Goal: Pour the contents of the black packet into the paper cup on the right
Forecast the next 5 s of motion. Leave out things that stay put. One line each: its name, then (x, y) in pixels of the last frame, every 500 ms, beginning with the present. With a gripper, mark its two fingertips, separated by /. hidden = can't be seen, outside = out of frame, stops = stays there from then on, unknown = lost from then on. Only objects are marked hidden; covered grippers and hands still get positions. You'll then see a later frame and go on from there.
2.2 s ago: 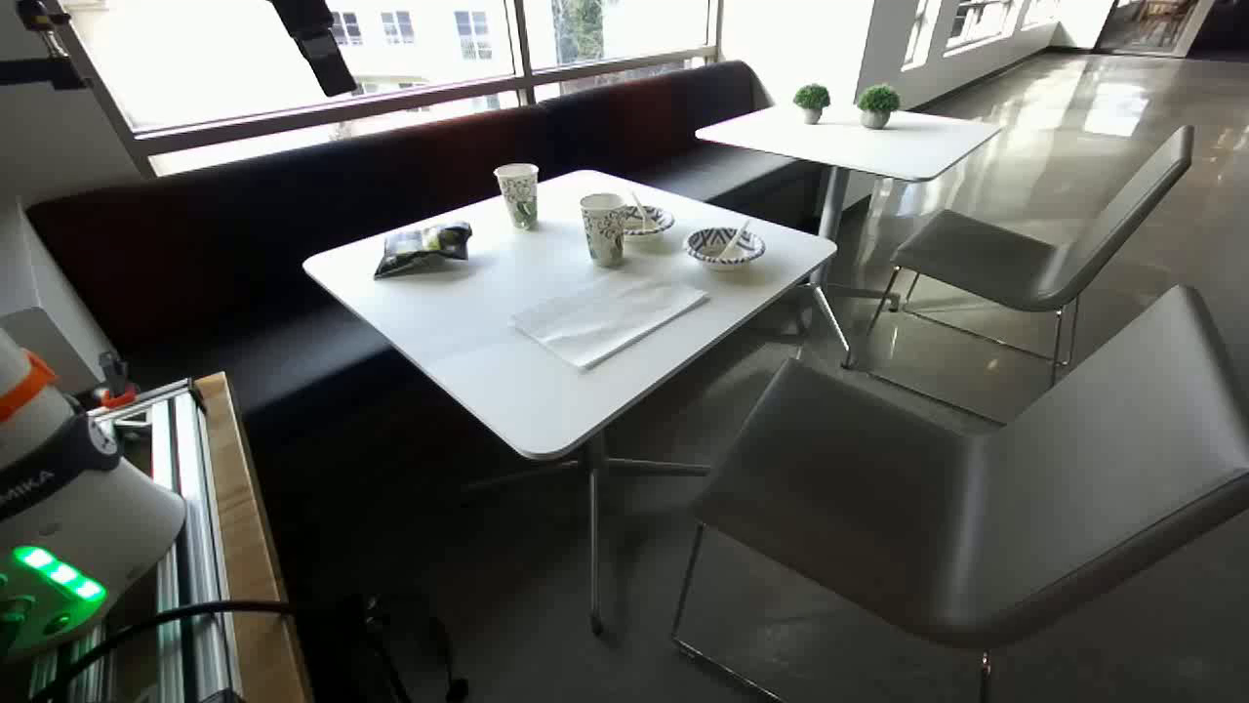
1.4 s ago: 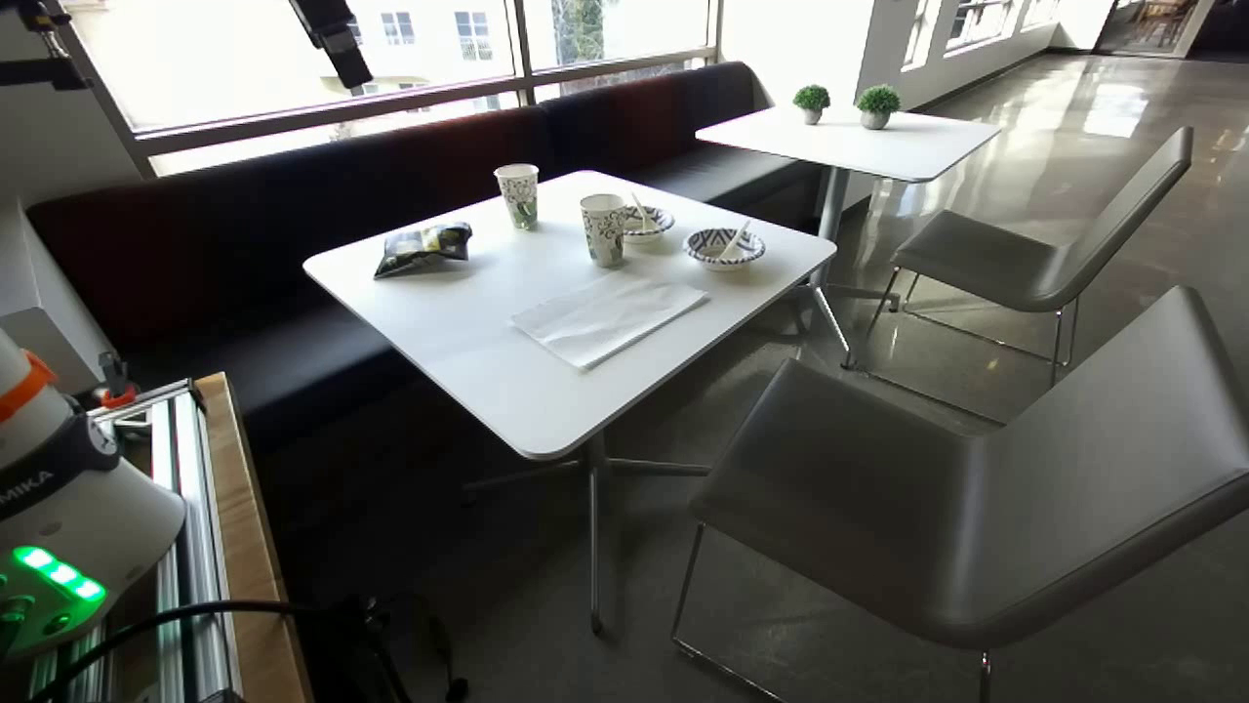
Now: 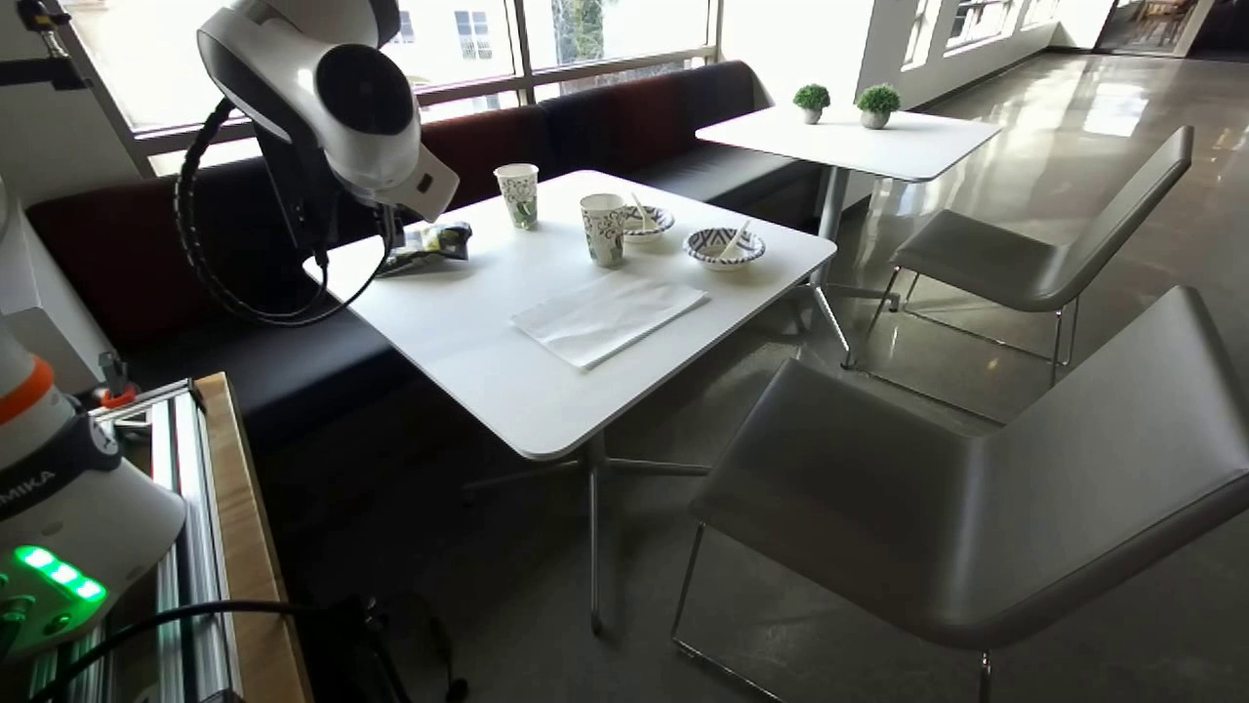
black snack packet: (424, 248) (424, 248) (424, 248) (424, 248) (424, 248) (427, 248) (429, 244) (438, 234) (450, 224) (460, 217) (470, 210)
gripper: (386, 234)/(365, 175) (390, 233)/(369, 174) (430, 245)/(423, 191) (437, 270)/(438, 222) (448, 275)/(450, 231) (452, 260)/(452, 238) (450, 245)/(450, 244) (446, 218)/(446, 215) (437, 198)/(437, 197) (459, 191)/(459, 190) (466, 167)/(466, 167)

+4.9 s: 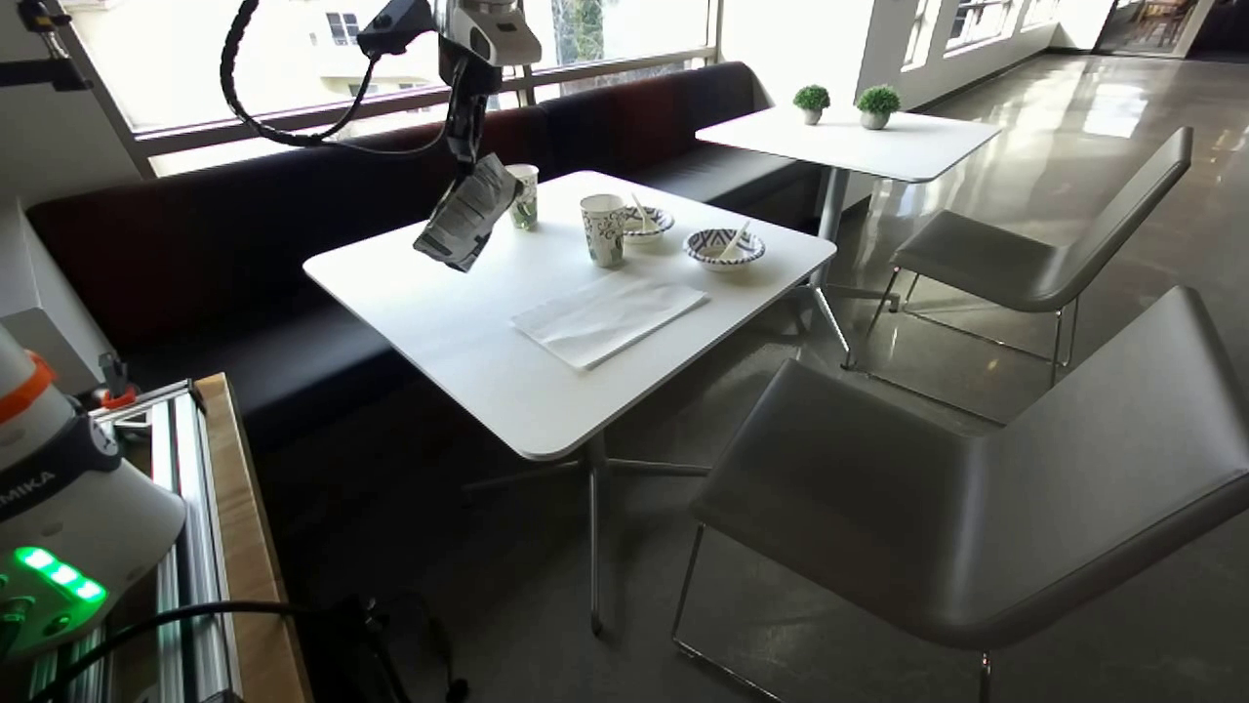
black snack packet: (468, 213) (478, 192) (489, 171) (509, 168) (525, 156) (541, 140) (556, 125) (571, 121) stops
gripper: (467, 175)/(467, 174) (478, 132)/(479, 132) (505, 132)/(506, 132) (529, 131)/(530, 131) (558, 130)/(558, 130) (588, 115)/(589, 115) (583, 118)/(584, 118) (591, 118)/(591, 118) (586, 111)/(587, 112) stops

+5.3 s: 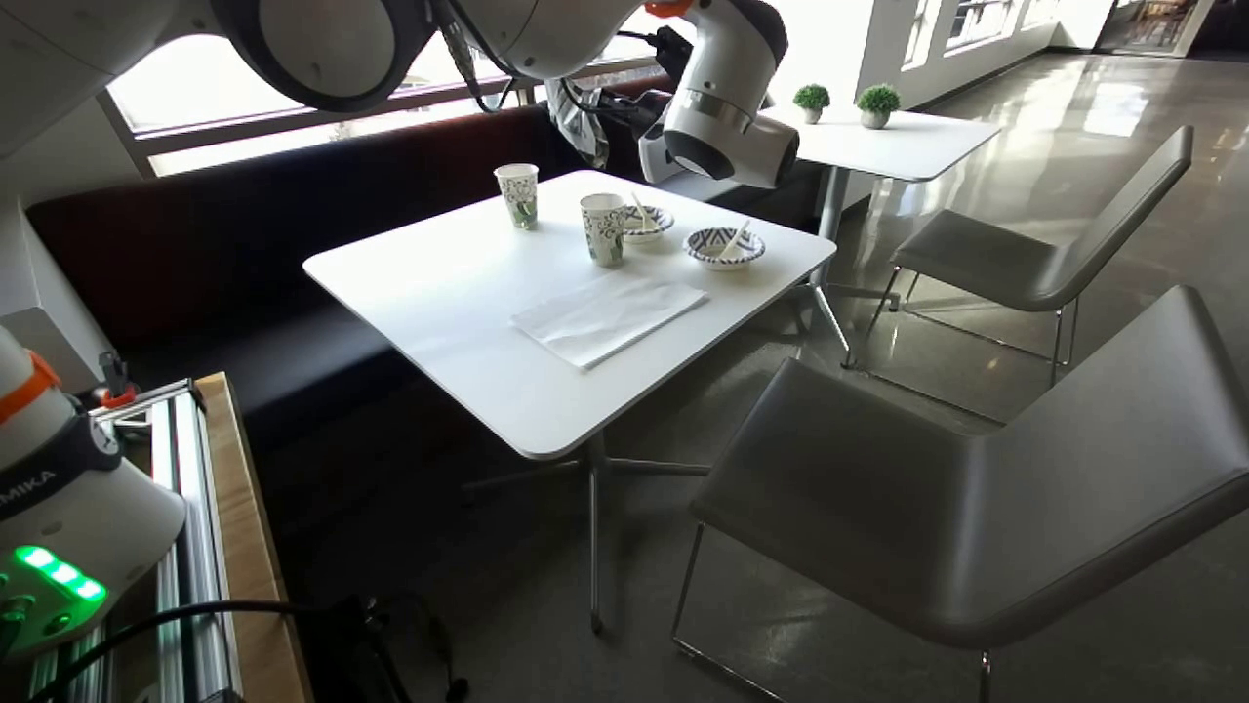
black snack packet: (578, 119) (572, 114) (567, 108) (575, 115) (574, 115) hidden hidden hidden (580, 72) (579, 61) (586, 64)
gripper: (583, 104)/(583, 104) (583, 104)/(583, 104) (569, 86)/(569, 87) (574, 95)/(574, 96) (565, 93)/(566, 94) (580, 97)/(580, 97) (589, 88)/(590, 88) (572, 75)/(573, 75) (584, 79)/(584, 79) (581, 72)/(581, 72) (585, 68)/(586, 68)

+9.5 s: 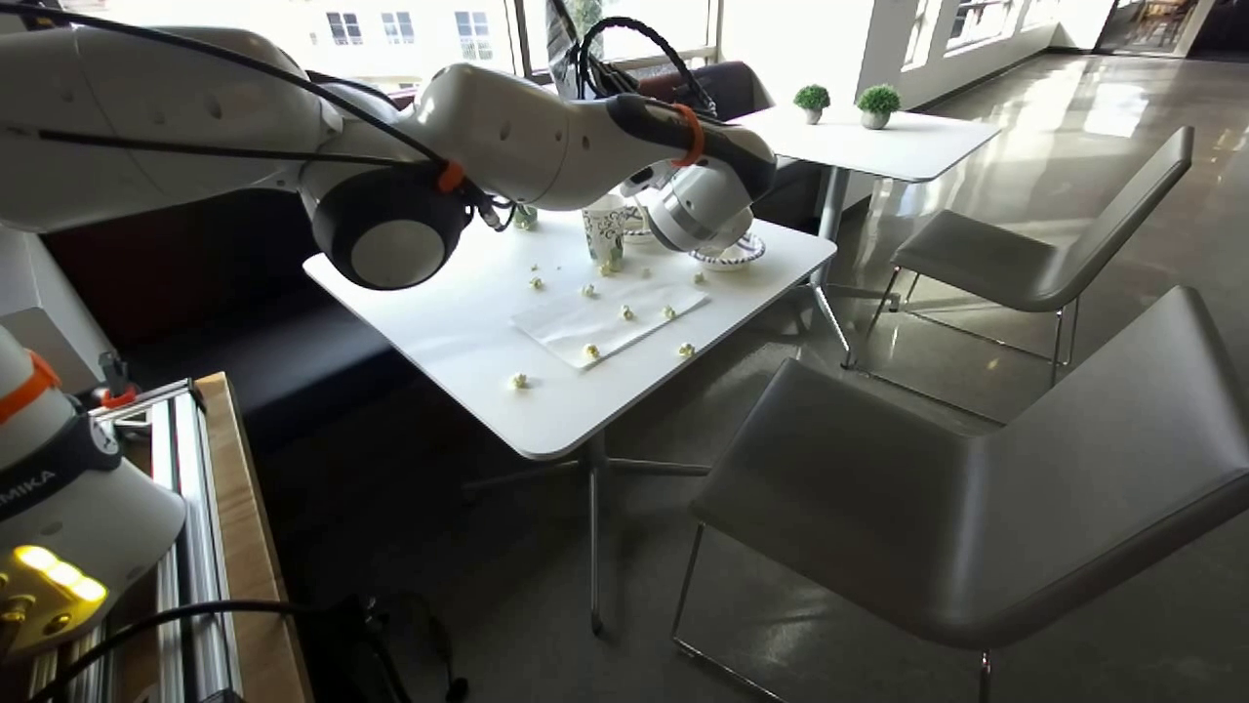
black snack packet: (570, 51) (557, 56) (560, 76) hidden (519, 98) (504, 96) (482, 108) (454, 132) (422, 153) (412, 173) (421, 194)
gripper: (571, 52)/(571, 52) (562, 60)/(563, 60) (566, 81)/(567, 82) (556, 64)/(557, 64) (517, 75)/(517, 75) (502, 74)/(503, 75) (481, 80)/(481, 80) (458, 105)/(458, 106) (441, 129)/(441, 130) (423, 145)/(423, 146) (434, 170)/(434, 171)

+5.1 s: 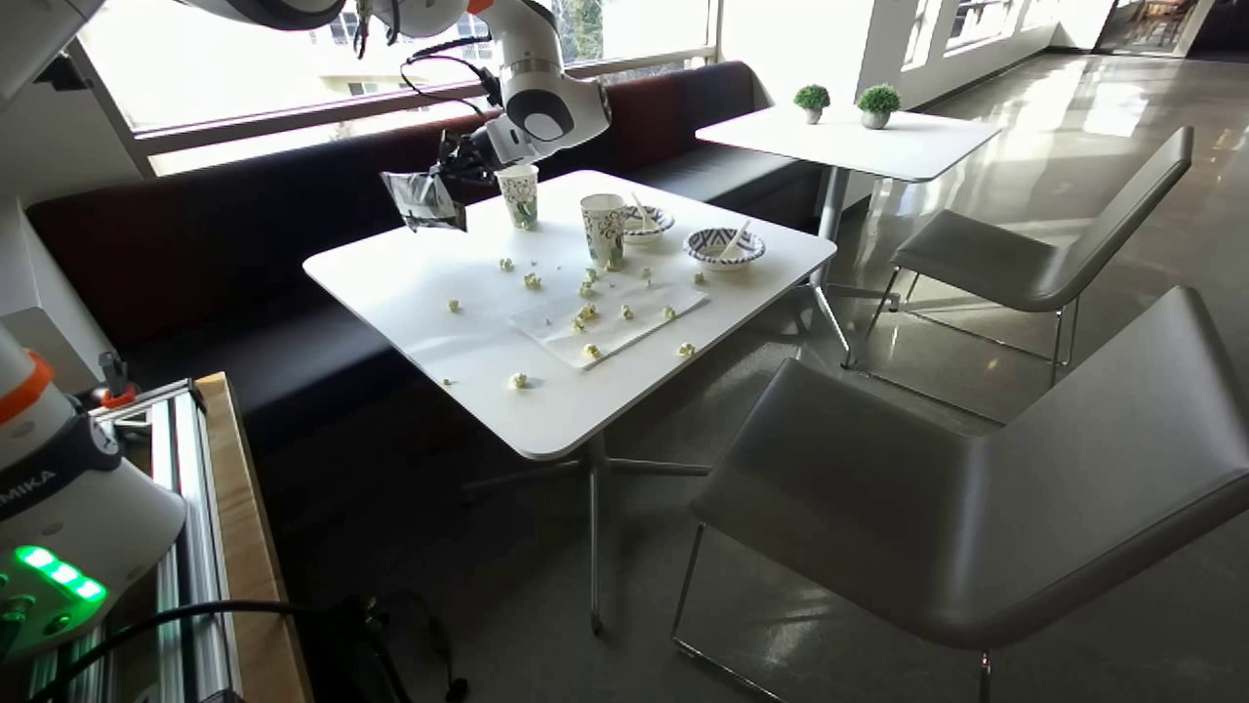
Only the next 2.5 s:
black snack packet: (424, 199) (420, 212) (408, 253) stops
gripper: (433, 178)/(434, 178) (431, 191)/(432, 191) (426, 170)/(449, 182) (416, 106)/(463, 142) (423, 78)/(481, 117) (449, 66)/(519, 90)

